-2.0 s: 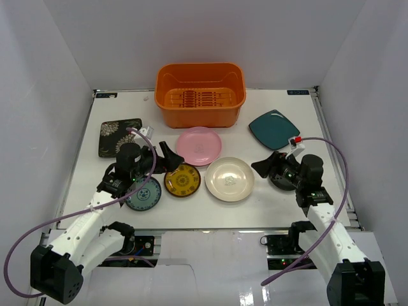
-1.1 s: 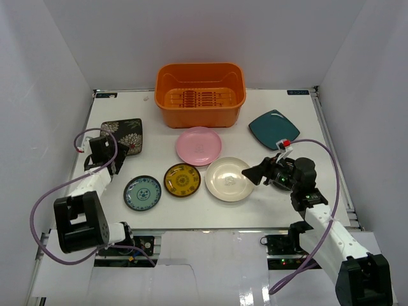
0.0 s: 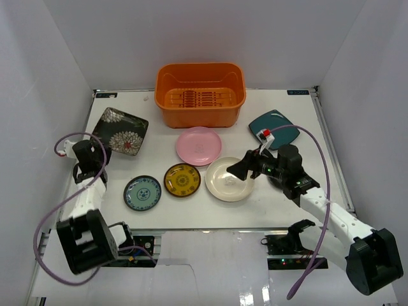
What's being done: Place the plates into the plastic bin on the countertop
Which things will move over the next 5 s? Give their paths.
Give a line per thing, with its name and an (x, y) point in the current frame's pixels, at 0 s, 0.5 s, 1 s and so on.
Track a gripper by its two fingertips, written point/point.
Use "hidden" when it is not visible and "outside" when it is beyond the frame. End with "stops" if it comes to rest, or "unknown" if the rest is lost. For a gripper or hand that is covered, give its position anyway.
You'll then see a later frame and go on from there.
black square floral plate: (120, 131) (152, 71) (202, 73) (203, 94) (206, 101) stops
teal square plate: (274, 129) (274, 129) (274, 129) (274, 129) (274, 129) (274, 129) (269, 126) (280, 122) (263, 134) (247, 146) (245, 145)
robot's left gripper: (109, 145)/(109, 145) (135, 85)/(135, 85) (182, 74)/(182, 74) (185, 97)/(185, 97) (185, 104)/(196, 98) (192, 78)/(200, 72) (204, 82)/(213, 80) (220, 112)/(232, 110) (214, 149)/(225, 147) (221, 154)/(228, 153) (225, 149)/(225, 149)
robot's right gripper: (227, 168)/(237, 163) (234, 158)/(235, 158) (241, 164)/(243, 163) (240, 168)/(249, 166) (269, 138)/(282, 144) (284, 142)/(291, 152) (280, 137)/(280, 139) (290, 137)/(290, 137) (281, 145)/(281, 145) (265, 153)/(265, 153) (261, 153)/(263, 157)

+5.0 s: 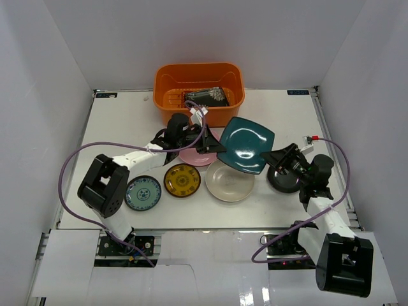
teal square plate: (245, 145) (221, 88) (199, 85) (198, 97) (198, 101) (199, 102) (204, 102) (204, 102) (204, 102) hidden hidden
cream round plate: (229, 179) (229, 179) (229, 179) (229, 179) (229, 179) (229, 179) (229, 180) (226, 115) (196, 79) (214, 102) (216, 104)
pink round plate: (199, 146) (199, 146) (199, 146) (199, 146) (199, 146) (199, 146) (199, 146) (195, 144) (186, 114) (203, 81) (207, 94)
robot's left gripper: (225, 149)/(225, 149) (199, 84)/(199, 84) (186, 94)/(186, 94) (182, 103)/(193, 92) (171, 78)/(184, 71) (160, 134)/(173, 129) (172, 156)/(183, 152) (174, 149)/(174, 149) (159, 122)/(159, 122) (178, 83)/(178, 83) (178, 97)/(194, 90)
robot's right gripper: (260, 153)/(263, 157) (260, 155)/(266, 157) (258, 161)/(265, 163) (255, 163)/(264, 165) (253, 167)/(264, 169) (246, 178)/(258, 179) (252, 179)/(252, 179) (254, 120)/(254, 120) (217, 75)/(217, 75) (241, 91)/(251, 93) (285, 162)/(303, 172)

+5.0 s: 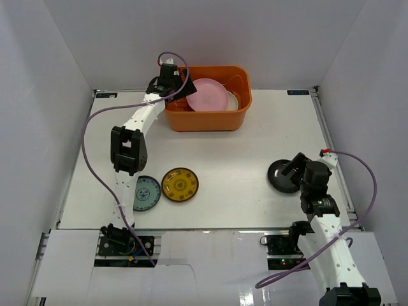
pink round plate: (207, 96) (216, 102) stops
black round plate: (286, 176) (286, 176) (273, 170) (267, 171) (254, 150) (225, 91) (207, 82) (209, 103) stops
yellow patterned plate: (180, 184) (180, 184) (180, 184) (180, 184) (185, 181) (199, 174) (195, 127) (201, 83) (211, 103) stops
blue patterned plate: (142, 193) (142, 193) (142, 193) (142, 193) (142, 193) (142, 193) (142, 193) (142, 193) (142, 193) (142, 193) (150, 160)
robot's left gripper: (178, 96)/(194, 89) (152, 130)/(167, 123) (154, 203)/(166, 191) (167, 212)/(180, 202) (170, 198)/(176, 193) (183, 189)/(183, 189) (176, 136)/(176, 136) (186, 86)/(186, 86) (185, 107)/(200, 98) (154, 111)/(172, 110) (136, 153)/(156, 156)
robot's right gripper: (287, 165)/(304, 175) (294, 181)/(304, 193) (287, 180)/(287, 180) (282, 179)/(282, 179) (280, 167)/(280, 167) (254, 100)/(254, 100) (218, 85)/(226, 89) (250, 72)/(260, 75) (206, 167)/(216, 166) (155, 184)/(165, 183) (163, 170)/(163, 170)

